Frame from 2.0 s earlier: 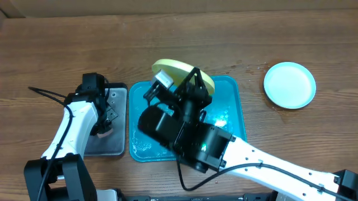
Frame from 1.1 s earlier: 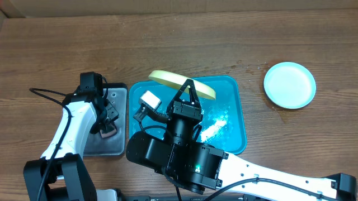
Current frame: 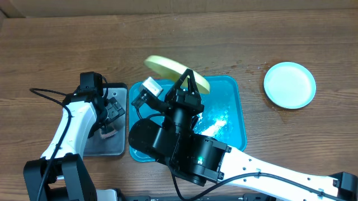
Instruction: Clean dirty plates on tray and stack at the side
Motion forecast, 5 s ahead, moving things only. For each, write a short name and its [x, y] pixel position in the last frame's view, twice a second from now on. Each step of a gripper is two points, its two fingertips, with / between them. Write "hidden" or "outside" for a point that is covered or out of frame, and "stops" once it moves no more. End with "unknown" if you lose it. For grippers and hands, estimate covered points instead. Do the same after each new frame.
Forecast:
yellow plate: [177, 74] [174, 81] [169, 92] [210, 74] [294, 70] [290, 77] [289, 80] [289, 81] [289, 82] [289, 84] [289, 85]
robot's left gripper: [93, 130]/[116, 114] [94, 130]/[116, 114] [94, 130]/[116, 114] [94, 131]/[116, 115] [94, 131]/[117, 115] [94, 132]/[117, 116] [94, 131]/[117, 115] [94, 131]/[117, 115] [94, 134]/[117, 118] [94, 137]/[117, 121] [94, 137]/[117, 121]
robot's right gripper: [191, 74]/[191, 74] [190, 75]/[190, 75] [186, 87]/[186, 87] [238, 78]/[238, 78] [312, 89]/[312, 89] [305, 97]/[305, 98] [309, 94]/[311, 97] [287, 73]/[292, 77] [269, 58]/[269, 58] [263, 65]/[263, 65] [268, 72]/[268, 73]

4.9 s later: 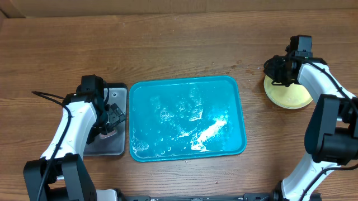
robot's left gripper: [94, 137]/[117, 121] [95, 136]/[117, 122] [67, 107]/[97, 90] [41, 150]/[80, 131] [41, 193]/[85, 177] [46, 198]/[89, 182] stops
robot's right gripper: [268, 73]/[268, 73] [262, 56]/[265, 57] [261, 56]/[287, 56] [270, 47]/[304, 43] [271, 48]/[306, 43] [271, 47]/[307, 42] [270, 53]/[304, 48] [262, 60]/[294, 56] [260, 60]/[292, 54] [271, 57]/[308, 49] [268, 109]/[306, 96]

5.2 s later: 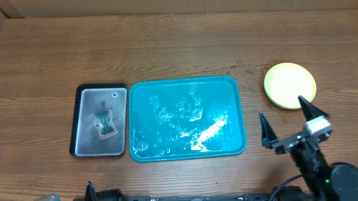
robot's left gripper: [46, 197]/[89, 182] [46, 197]/[89, 182] [46, 197]/[89, 182] [46, 197]/[89, 182] [46, 197]/[89, 182] [46, 197]/[89, 182] [46, 197]/[89, 182] [45, 196]/[89, 181] [56, 139]/[98, 135] [95, 109]/[127, 114] [101, 109]/[131, 113]
robot's right gripper: [260, 111]/[297, 96] [251, 120]/[283, 104] [257, 113]/[286, 105] [263, 110]/[292, 109] [255, 116]/[285, 110] stops

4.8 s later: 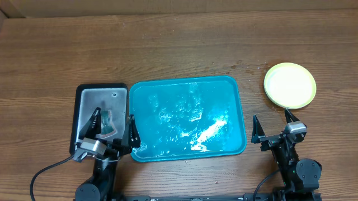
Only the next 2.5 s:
robot's left gripper: [99, 108]/[130, 114] [107, 113]/[135, 115] [111, 118]/[138, 119] stops

